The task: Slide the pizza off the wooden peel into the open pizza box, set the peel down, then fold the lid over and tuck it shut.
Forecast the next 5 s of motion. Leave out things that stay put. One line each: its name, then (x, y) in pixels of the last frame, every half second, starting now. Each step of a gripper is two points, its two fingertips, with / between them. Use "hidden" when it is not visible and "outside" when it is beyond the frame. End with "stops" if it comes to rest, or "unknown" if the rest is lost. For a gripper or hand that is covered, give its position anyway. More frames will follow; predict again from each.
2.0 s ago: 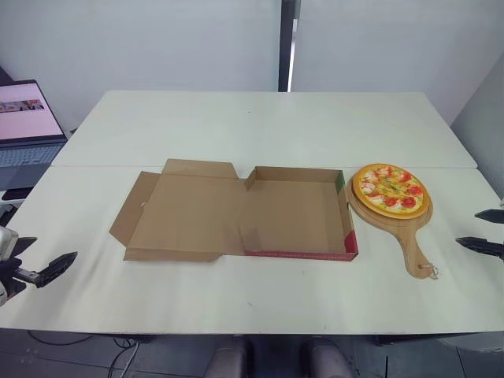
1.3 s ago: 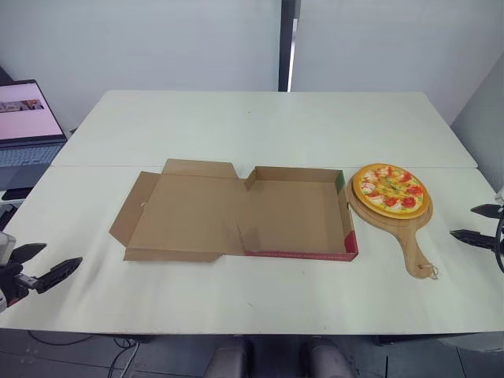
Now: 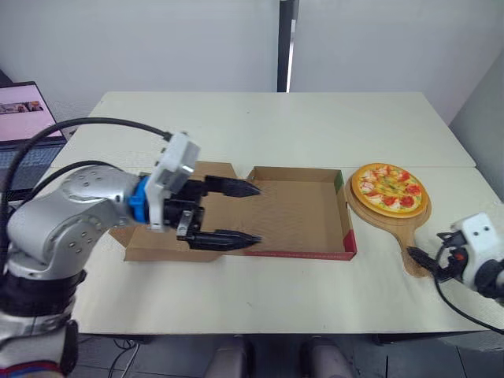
toy pizza: (390, 191) (390, 191) (380, 186) (392, 183) (403, 179) (401, 164) (373, 150) (327, 144) (301, 139) (299, 150) (297, 169)
wooden pizza peel: (393, 211) (393, 211) (387, 208) (396, 204) (405, 200) (404, 185) (379, 170) (336, 163) (312, 157) (312, 161) (319, 162)
left gripper: (261, 191)/(262, 239) (284, 193)/(281, 242) (272, 180)/(278, 220) (261, 170)/(272, 210) (244, 161)/(258, 198) (226, 156)/(242, 192) (215, 163)/(229, 201) (188, 184)/(201, 223) (176, 202)/(189, 243) (186, 208)/(198, 250) (188, 211)/(200, 253)
right gripper: (437, 235)/(407, 249) (413, 231)/(383, 242) (405, 233)/(395, 237) (412, 230)/(402, 233) (419, 226)/(409, 229) (422, 211)/(412, 215) (407, 193)/(396, 200) (374, 179)/(363, 190) (356, 166)/(346, 180) (358, 167)/(350, 183) (366, 167)/(359, 182)

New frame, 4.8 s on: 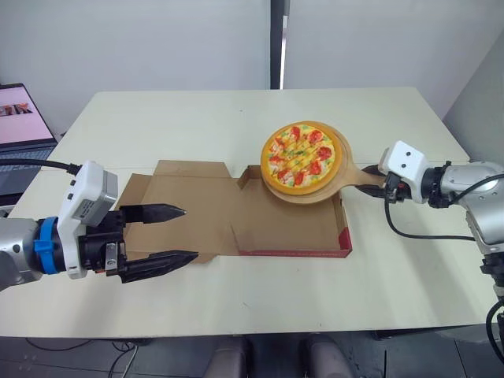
toy pizza: (301, 158) (290, 186) (283, 210) (286, 213) stops
wooden pizza peel: (314, 164) (327, 159) (347, 152) (393, 148) (423, 182) (420, 199) stops
left gripper: (186, 212)/(198, 254) (190, 211)/(202, 252) (196, 207)/(208, 249) (215, 191)/(228, 234) (253, 172)/(268, 218) (262, 172)/(278, 216) (238, 178)/(259, 214) (152, 249)/(181, 249) (140, 258)/(149, 254) (139, 238)/(142, 241) (142, 239)/(144, 243)
right gripper: (361, 169)/(354, 185) (373, 163)/(367, 178) (392, 158)/(386, 173) (432, 168)/(422, 178) (445, 209)/(435, 214) (444, 219)/(429, 226) (426, 190)/(397, 214) (326, 172)/(324, 209) (301, 171)/(304, 212) (296, 172)/(301, 212) (293, 174)/(298, 214)

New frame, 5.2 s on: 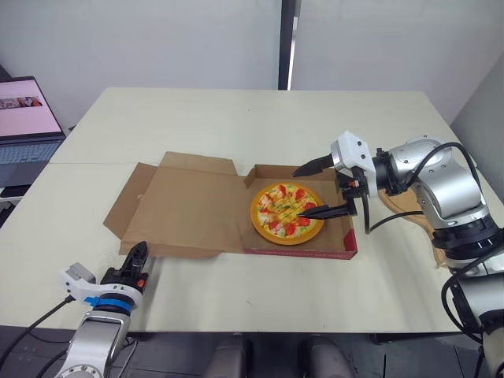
cardboard pizza box: (232, 209) (225, 205) (239, 183) (256, 180) (259, 178) (263, 180) (270, 185) (279, 187) (283, 188) (286, 190) (289, 197)
left gripper: (144, 242)/(146, 245) (139, 236)/(141, 239) (169, 191)/(171, 194) (200, 188)/(201, 190) (206, 185)/(207, 187) (209, 175)/(210, 178) (212, 162)/(213, 165) (222, 153)/(223, 156) (225, 150)/(227, 153) (229, 148)/(231, 151) (237, 150)/(239, 152)
right gripper: (292, 175)/(297, 215) (291, 167)/(291, 206) (307, 159)/(303, 174) (315, 159)/(314, 161) (321, 164)/(321, 167) (333, 175)/(333, 177) (345, 191)/(345, 193) (351, 208)/(350, 211) (348, 216)/(348, 219) (345, 225)/(345, 229) (343, 238)/(343, 242)

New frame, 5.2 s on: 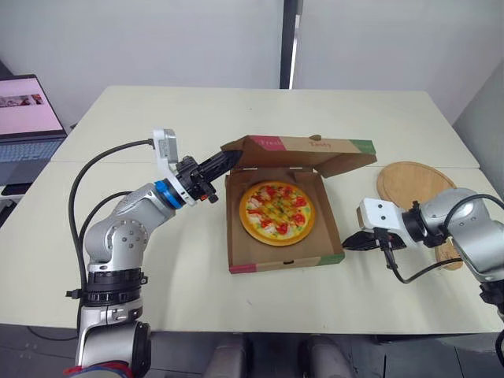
toy pizza: (277, 213) (281, 217) (281, 217) (285, 214) (296, 210) (299, 211) (295, 213) (292, 215) stops
cardboard pizza box: (290, 199) (289, 198) (288, 193) (294, 185) (307, 175) (311, 174) (306, 180) (301, 186) (297, 189) (296, 191) (299, 187)
left gripper: (240, 150)/(242, 153) (233, 152)/(235, 154) (230, 147)/(232, 150) (237, 138)/(239, 141) (251, 126)/(254, 128) (254, 125)/(256, 127) (247, 133)/(249, 136) (240, 142)/(242, 145) (224, 141)/(244, 148) (216, 140)/(238, 148) (228, 134)/(233, 135)
right gripper: (343, 243)/(343, 247) (350, 193)/(341, 200) (346, 151)/(333, 157) (345, 144)/(344, 146) (362, 140)/(361, 142) (363, 142)/(363, 144) (358, 146)/(356, 148) (352, 150)/(350, 153) (347, 152)/(346, 154) stops

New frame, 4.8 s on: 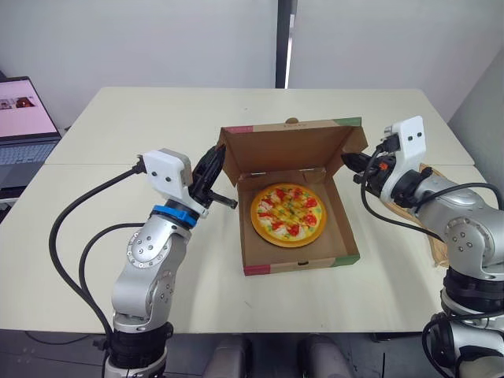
cardboard pizza box: (296, 191) (303, 180) (308, 181) (302, 196) (301, 214) (300, 217) (299, 218) (298, 219) (296, 221) stops
left gripper: (220, 144)/(225, 146) (240, 118)/(244, 119) (249, 121)/(253, 123) (241, 142)/(244, 145) (239, 175)/(241, 179) (239, 179)/(241, 182) (237, 186)/(239, 189) (236, 193)/(238, 196) (234, 199)/(236, 202) (232, 203)/(233, 206) (233, 206)/(235, 209)
right gripper: (343, 154)/(341, 156) (350, 146)/(348, 149) (358, 150)/(356, 152) (352, 165)/(350, 168) (352, 192)/(350, 195) (361, 195)/(341, 206) (361, 199)/(347, 207) (360, 202)/(353, 208) (360, 202)/(358, 207) (360, 191)/(360, 194) (323, 200)/(322, 202)

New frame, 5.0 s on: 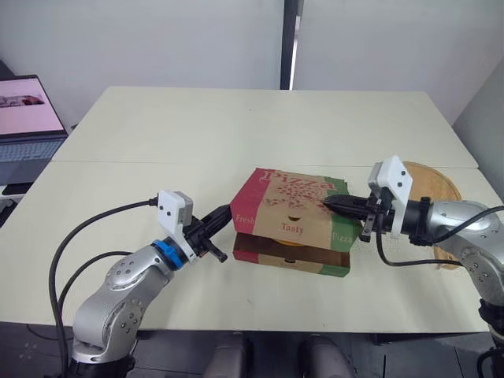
left gripper: (233, 206)/(235, 209) (202, 208)/(213, 220) (216, 199)/(217, 202) (232, 207)/(232, 209) (234, 215)/(235, 217) (245, 213)/(246, 215) (255, 211)/(256, 213) (264, 209)/(265, 211) (266, 206)/(266, 209) stops
right gripper: (323, 200)/(322, 202) (320, 202)/(319, 204) (316, 203)/(315, 206) (315, 207)/(314, 209) (311, 213)/(310, 215) (311, 210)/(310, 212) (311, 207)/(310, 209) (326, 209)/(326, 211) (366, 230)/(365, 232) (354, 244)/(354, 248) (352, 243)/(352, 246)

